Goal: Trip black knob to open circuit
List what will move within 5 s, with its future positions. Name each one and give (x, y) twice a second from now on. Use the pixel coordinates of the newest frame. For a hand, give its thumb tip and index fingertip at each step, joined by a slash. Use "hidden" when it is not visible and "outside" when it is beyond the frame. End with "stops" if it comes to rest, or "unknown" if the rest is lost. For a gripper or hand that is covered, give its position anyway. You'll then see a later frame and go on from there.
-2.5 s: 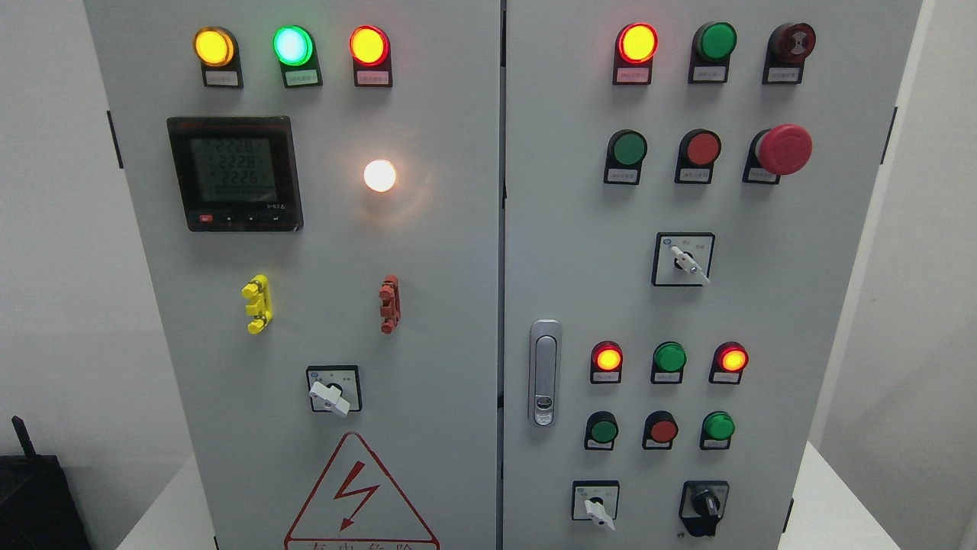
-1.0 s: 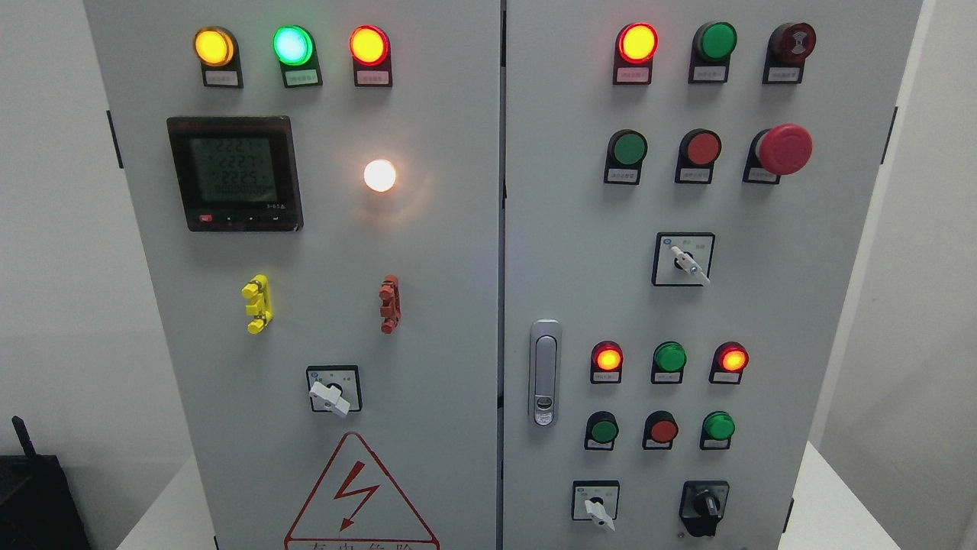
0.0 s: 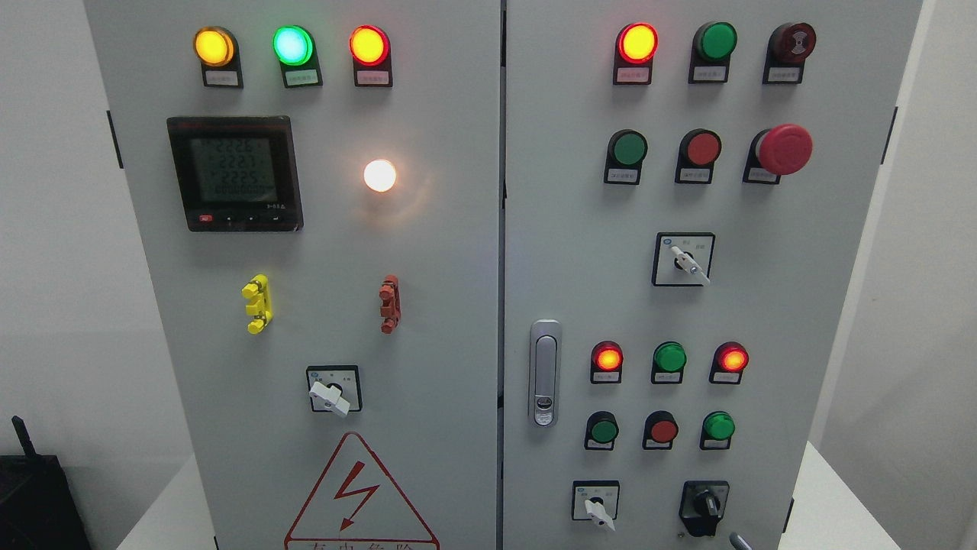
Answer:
robot hand: (742, 548)/(734, 538) (736, 548)/(726, 534) (729, 548)/(718, 531) (728, 548)/(715, 530) stops

